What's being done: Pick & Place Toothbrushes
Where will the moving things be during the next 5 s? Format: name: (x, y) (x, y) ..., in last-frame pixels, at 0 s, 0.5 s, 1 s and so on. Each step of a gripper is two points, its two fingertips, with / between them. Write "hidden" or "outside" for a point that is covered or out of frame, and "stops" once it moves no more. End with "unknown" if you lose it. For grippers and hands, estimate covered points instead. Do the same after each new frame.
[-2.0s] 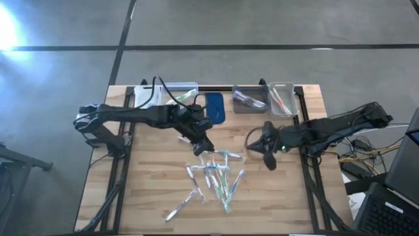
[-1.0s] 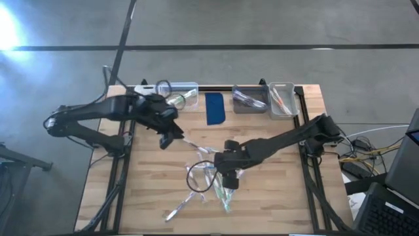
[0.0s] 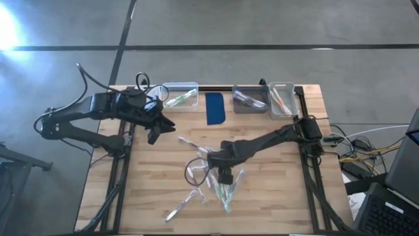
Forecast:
wrapped blue toothbrush: (209, 167) (210, 152) (211, 138) (213, 122) (217, 103) (217, 102) (216, 101) (212, 100) (208, 98) (183, 87) (151, 96)
robot's left gripper: (175, 125)/(175, 129) (175, 125)/(175, 129) (175, 125)/(175, 129) (178, 124)/(179, 128) (203, 106)/(203, 114) (217, 100)/(216, 113) (228, 106)/(225, 118) (226, 109)/(226, 111) (225, 111)/(225, 113) (184, 95)/(185, 96) (142, 94)/(143, 94)
robot's right gripper: (220, 169)/(221, 162) (220, 167)/(220, 166) (219, 162)/(219, 161) (227, 133)/(227, 132) (225, 117)/(225, 117) (225, 117)/(225, 116) (225, 115)/(225, 115) (225, 116)/(225, 115) (229, 119)/(230, 111) (254, 127)/(258, 119) (264, 125)/(269, 118)

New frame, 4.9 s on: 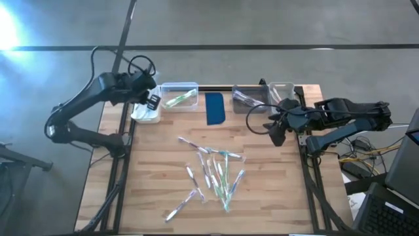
robot's left gripper: (145, 94)/(146, 94) (139, 96)/(140, 97) (140, 102)/(141, 102) (143, 103)/(144, 104) (145, 104)/(146, 105) (145, 104)/(146, 104) (145, 107)/(146, 108) (144, 107)/(148, 109) (144, 107)/(150, 110) (174, 101)/(178, 105) (170, 108)/(171, 115)

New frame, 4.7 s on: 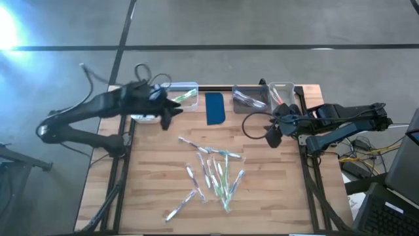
robot's left gripper: (181, 104)/(183, 109) (164, 108)/(164, 114) (158, 115)/(158, 120) (164, 118)/(165, 123) (193, 135)/(192, 140) (205, 141)/(204, 145) (213, 139)/(211, 146) (214, 144)/(209, 151) (212, 157)/(207, 163) (211, 159)/(206, 165) (207, 160)/(202, 166)
robot's right gripper: (265, 127)/(270, 121) (257, 125)/(260, 120) (254, 123)/(256, 120) (254, 121)/(254, 120) (253, 120)/(255, 117) (253, 121)/(256, 118) stops

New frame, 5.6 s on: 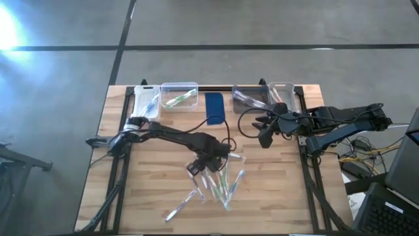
wrapped orange toothbrush: (210, 181) (210, 179) (209, 177) (209, 174) (208, 171) hidden hidden (237, 158) (244, 157) (245, 156) (247, 154)
wrapped green toothbrush: (219, 193) (219, 192) (218, 190) (222, 187) (226, 185) (223, 186) stops
robot's left gripper: (210, 162)/(204, 167) (211, 164)/(206, 169) (207, 161)/(203, 165) (205, 163)/(205, 163) (205, 161)/(205, 161) (208, 157)/(208, 157) (216, 148)/(216, 148) (235, 140)/(235, 140) (241, 138)/(241, 138) (245, 137)/(245, 137) (247, 131)/(247, 131)
robot's right gripper: (253, 124)/(256, 120) (252, 124)/(256, 119) (252, 124)/(256, 119) (253, 124)/(256, 120) (253, 123)/(255, 120) (262, 141)/(265, 137) (247, 157)/(248, 154) stops

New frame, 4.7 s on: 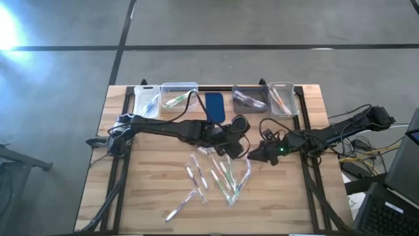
wrapped orange toothbrush: (245, 156) (248, 153) (249, 153) (252, 142) (265, 101) (278, 93) (279, 96) (280, 99) (281, 100) stops
robot's left gripper: (244, 133)/(244, 133) (247, 131)/(247, 131) (247, 131)/(246, 132) (237, 130)/(234, 138) (215, 124)/(215, 134) (211, 124)/(211, 135) stops
robot's right gripper: (246, 158)/(246, 156) (246, 157)/(246, 156) (246, 157)/(246, 157) (246, 153)/(246, 152) (271, 115)/(272, 115) (286, 104)/(286, 104) stops

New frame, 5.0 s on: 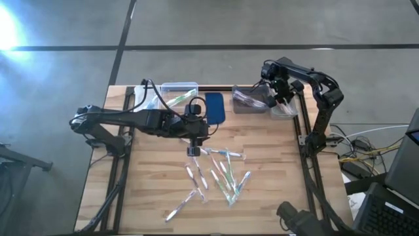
robot's left gripper: (209, 126)/(210, 136) (209, 126)/(210, 136) (209, 126)/(210, 136) (209, 126)/(210, 136) (209, 126)/(210, 136) (209, 126)/(210, 136) (209, 126)/(210, 136) (210, 126)/(210, 136) (209, 126)/(210, 136) (208, 126)/(208, 136) (189, 133)/(187, 142)
robot's right gripper: (285, 106)/(287, 105) (283, 106)/(288, 103) (285, 104)/(288, 102) (285, 103)/(287, 102) (285, 104)/(289, 101) (287, 103)/(287, 103) (286, 104)/(286, 104) (283, 94)/(283, 94) (257, 81)/(257, 81) (245, 99)/(245, 99) (241, 112)/(241, 112)

